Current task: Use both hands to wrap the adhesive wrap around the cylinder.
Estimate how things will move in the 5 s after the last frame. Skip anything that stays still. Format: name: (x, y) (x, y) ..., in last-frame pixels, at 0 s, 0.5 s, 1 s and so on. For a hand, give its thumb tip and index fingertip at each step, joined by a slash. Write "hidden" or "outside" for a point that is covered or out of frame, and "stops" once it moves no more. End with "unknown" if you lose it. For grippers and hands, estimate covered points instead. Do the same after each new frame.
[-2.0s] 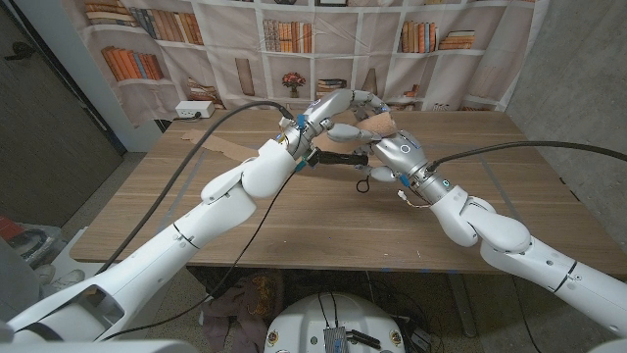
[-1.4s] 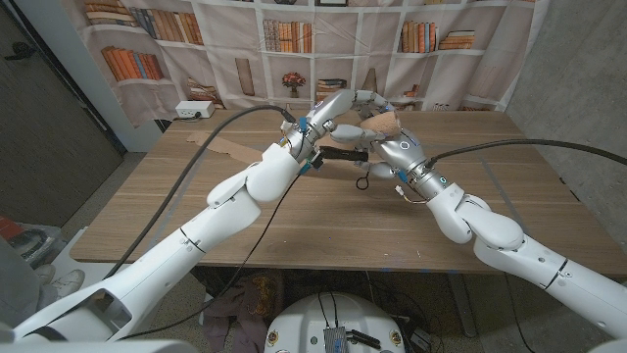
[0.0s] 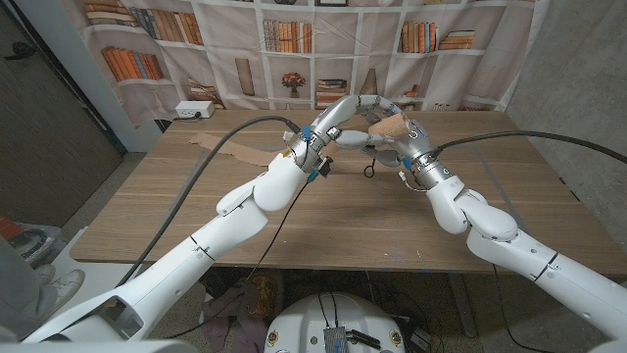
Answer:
black cylinder with loop strap: (353, 140) (356, 136) (359, 132) (361, 128) (362, 125) (368, 120) (375, 114) (386, 105) (394, 99) (400, 96) (400, 94)
tan adhesive wrap: (319, 140) (323, 140) (326, 139) (329, 139) (332, 138) (337, 138) (343, 138) (349, 137) (355, 136) stops
left robot hand: (393, 139)/(403, 116) (399, 144)/(409, 120) (404, 149)/(414, 123) (407, 152)/(416, 126) (410, 155)/(419, 129) (408, 162)/(416, 137) (405, 172)/(411, 147) (396, 176)/(396, 150) (388, 176)/(384, 153) (376, 171)/(371, 149) (366, 168)/(361, 147)
right robot hand: (363, 149)/(367, 135) (368, 146)/(372, 131) (373, 143)/(377, 127) (375, 140)/(379, 125) (378, 138)/(382, 122) (384, 133)/(386, 117) (391, 128)/(390, 112) (399, 122)/(399, 102) (407, 118)/(409, 99) (411, 114)/(415, 97) (411, 111)/(415, 95)

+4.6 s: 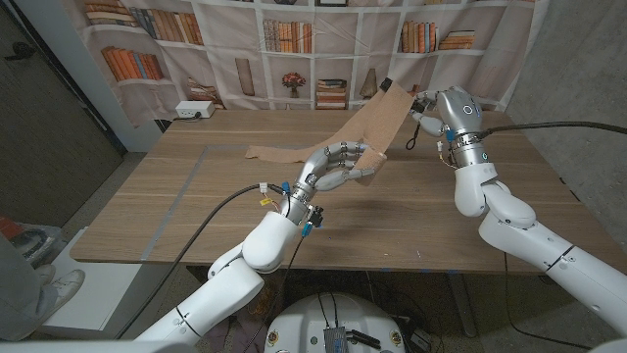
black cylinder with loop strap: (402, 95) (400, 94) (398, 93) (396, 93) (396, 95) (397, 99) (395, 104) (388, 110) (379, 116) (367, 124) (354, 131)
tan adhesive wrap: (357, 134) (356, 134) (355, 133) (355, 133) (355, 133) (353, 134) (349, 136) (342, 139) (334, 142) (325, 144) (317, 144)
left robot hand: (373, 170)/(368, 148) (365, 168)/(359, 146) (356, 166)/(349, 145) (350, 163)/(342, 143) (346, 161)/(337, 142) (342, 159)/(334, 140) (336, 155)/(328, 136) (326, 150)/(319, 130) (315, 144)/(307, 125) (306, 139)/(298, 119) (300, 132)/(293, 111)
right robot hand: (412, 113)/(416, 96) (410, 111)/(415, 94) (408, 109)/(413, 93) (407, 110)/(413, 93) (407, 113)/(413, 95) (407, 118)/(414, 100) (405, 123)/(411, 104) (398, 127)/(405, 109) (390, 132)/(396, 114) (379, 138)/(385, 120) (367, 145)/(371, 127)

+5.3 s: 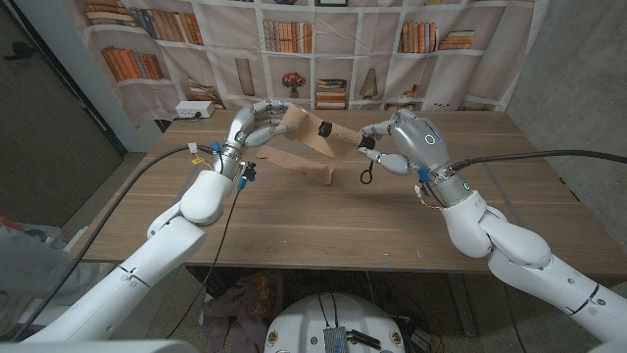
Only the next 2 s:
black cylinder with loop strap: (346, 135) (336, 146) (329, 156) (329, 161) (331, 164)
left robot hand: (298, 126)/(292, 105) (304, 123)/(299, 100) (318, 120)/(314, 98) (329, 124)/(327, 101) (332, 126)/(331, 104)
right robot hand: (360, 149)/(363, 131) (350, 159)/(352, 141) (344, 167)/(346, 149) (343, 171)/(345, 154) (345, 174)/(346, 156)

